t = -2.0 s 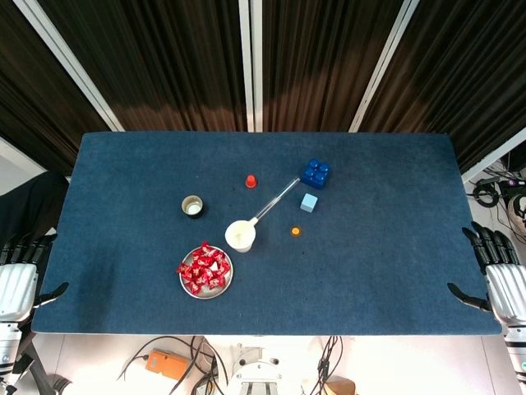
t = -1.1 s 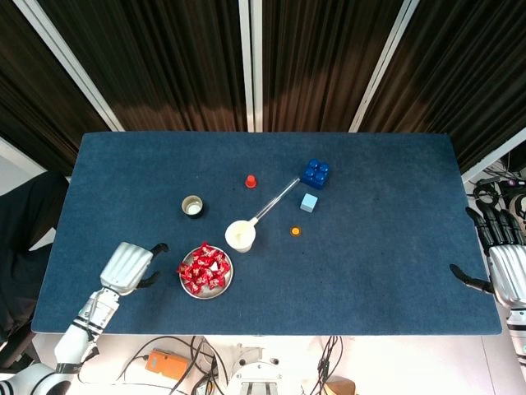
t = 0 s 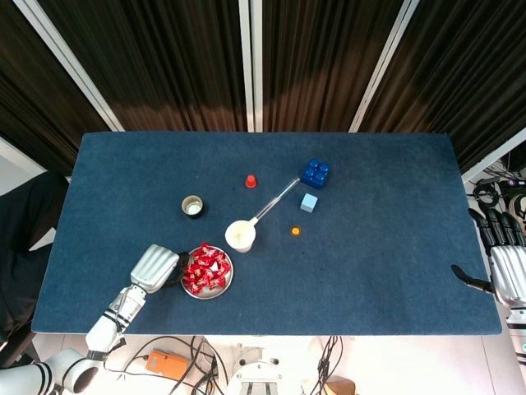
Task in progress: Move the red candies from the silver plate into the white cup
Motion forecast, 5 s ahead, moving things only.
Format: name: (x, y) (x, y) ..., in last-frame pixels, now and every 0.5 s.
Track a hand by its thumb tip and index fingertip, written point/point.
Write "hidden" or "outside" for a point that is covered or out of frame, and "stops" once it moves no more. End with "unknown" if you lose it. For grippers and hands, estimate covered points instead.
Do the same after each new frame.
red wrapped candy: (187, 267) (195, 252) (227, 228) (242, 239) stops
red wrapped candy: (222, 268) (222, 268) (222, 268) (222, 268) (222, 268) (222, 268) (223, 269) (222, 267) (213, 262) (210, 250) (226, 235)
left robot hand: (183, 272)/(187, 260) (196, 256)/(198, 245) (224, 231)/(226, 221) (229, 238)/(238, 215) (201, 262)/(206, 239) (216, 270)/(213, 256) (219, 276)/(218, 264) (222, 277)/(218, 263) (212, 272)/(209, 258) (209, 259)/(206, 245) (225, 243)/(222, 230)
right robot hand: (452, 266)/(469, 209) (454, 267)/(472, 211) (461, 268)/(482, 212) (464, 268)/(486, 212) (460, 264)/(480, 208) (463, 265)/(484, 209) (464, 267)/(485, 211) (464, 267)/(485, 211) (462, 266)/(483, 210) (463, 267)/(484, 211) (467, 269)/(490, 213)

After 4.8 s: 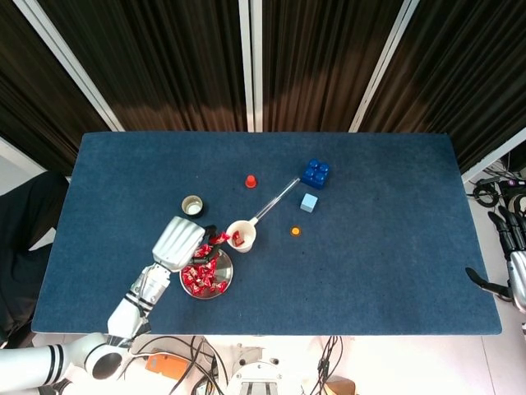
red wrapped candy: (219, 239) (237, 230) (243, 242) stops
red wrapped candy: (197, 257) (196, 258) (196, 258) (196, 257) (196, 257) (196, 254) (195, 253) (223, 233) (235, 237) stops
left robot hand: (219, 247)/(215, 234) (235, 238)/(231, 225) (228, 242)/(227, 220) (198, 263)/(198, 243) (202, 261)/(198, 244) (203, 257)/(196, 246) (201, 256)/(194, 245) (228, 235)/(222, 225) (241, 243)/(236, 228) (214, 246)/(215, 214) (210, 259)/(213, 235)

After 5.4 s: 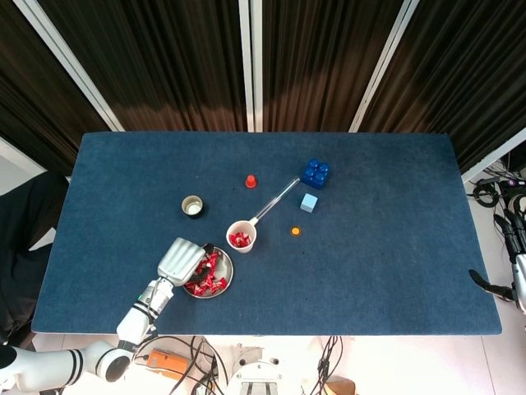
red wrapped candy: (208, 264) (207, 267) (204, 268) (204, 264) (221, 246) (237, 237) (245, 239) stops
red wrapped candy: (210, 257) hidden (178, 249) hidden (178, 250) (178, 250) (178, 250) (178, 250) (178, 250) (177, 249) (178, 243)
left robot hand: (208, 269)/(210, 252) (209, 273)/(209, 257) (209, 271)/(208, 259) (212, 264)/(210, 254) (231, 245)/(228, 237) (229, 235)/(227, 221) (207, 235)/(207, 210) (176, 251)/(180, 231) (176, 258)/(178, 239) (177, 256)/(177, 241) (178, 249)/(177, 236)

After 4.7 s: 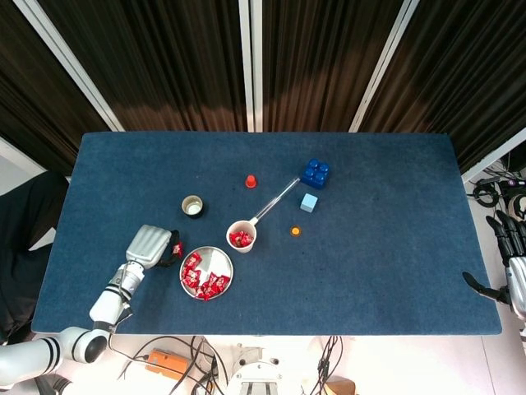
red wrapped candy: (177, 249) (179, 239) (223, 233) (238, 237) stops
red wrapped candy: (193, 261) (193, 261) (193, 261) (193, 261) (193, 261) (193, 261) (192, 261) (192, 262) (192, 262) (199, 258) (219, 239)
red wrapped candy: (222, 282) (222, 282) (222, 282) (222, 282) (222, 282) (222, 282) (222, 281) (223, 277) (225, 269) stops
left robot hand: (178, 255)/(176, 243) (178, 244)/(178, 231) (221, 238)/(221, 225) (225, 240)/(229, 216) (197, 259)/(202, 236) (196, 270)/(199, 249) (196, 270)/(197, 251) (195, 273)/(194, 251) (193, 272)/(194, 253) (202, 266)/(200, 250) (222, 248)/(219, 231)

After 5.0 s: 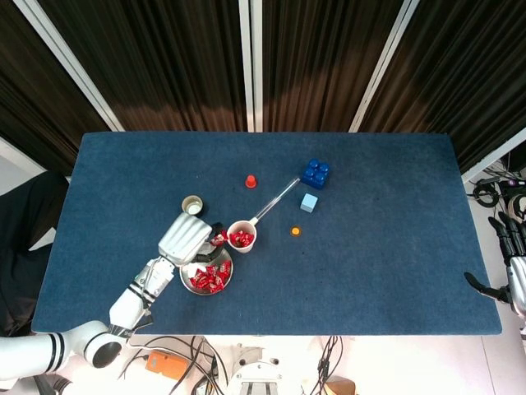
red wrapped candy: (219, 239) (240, 234) stops
red wrapped candy: (225, 268) (225, 268) (225, 268) (225, 268) (225, 268) (225, 267) (225, 265) (220, 263) (230, 243) (241, 232) (241, 234)
left robot hand: (222, 248)/(219, 231) (242, 241)/(242, 224) (215, 250)/(219, 220) (212, 280)/(217, 252) (225, 279)/(225, 255) (224, 277)/(223, 256) (226, 277)/(223, 259) (225, 270)/(222, 256) (233, 251)/(226, 235) (249, 239)/(244, 223) (240, 244)/(241, 221)

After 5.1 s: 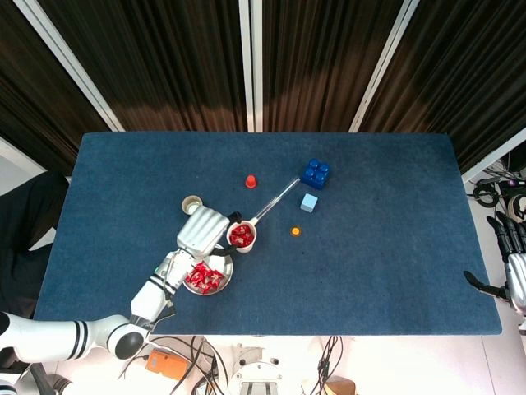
red wrapped candy: (214, 276) (214, 276) (215, 277) (214, 277) (212, 272) (211, 267) (234, 234) (241, 229) (242, 233) stops
left robot hand: (237, 246)/(240, 221) (219, 276)/(223, 254) (217, 284)/(222, 264) (214, 285)/(219, 264) (210, 280)/(216, 264) (213, 274)/(217, 258) (235, 242)/(234, 225) (244, 236)/(241, 220) (228, 247)/(226, 226) (206, 264)/(206, 241) (205, 276)/(206, 253)

